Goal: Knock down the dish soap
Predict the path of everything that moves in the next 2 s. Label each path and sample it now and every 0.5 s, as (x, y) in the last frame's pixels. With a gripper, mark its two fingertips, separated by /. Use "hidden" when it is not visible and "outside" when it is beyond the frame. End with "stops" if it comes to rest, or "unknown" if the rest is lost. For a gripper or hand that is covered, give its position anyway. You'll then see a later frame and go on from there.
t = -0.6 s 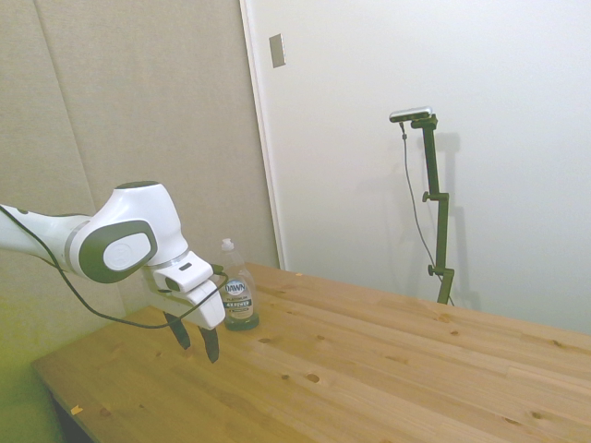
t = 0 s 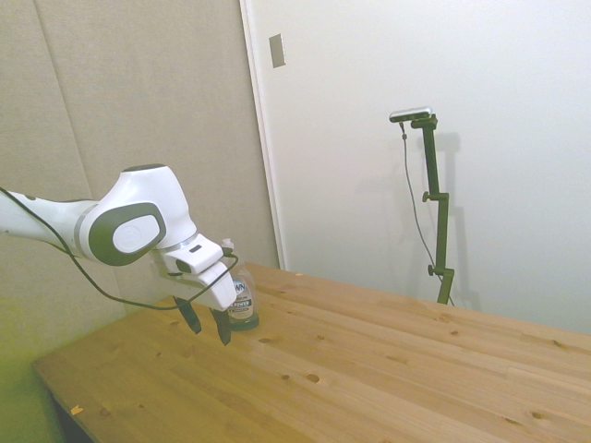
gripper: (225, 338)/(199, 328) (234, 318)/(208, 312) (235, 300)/(223, 298) (231, 286)/(231, 286) (243, 275)/(243, 275)

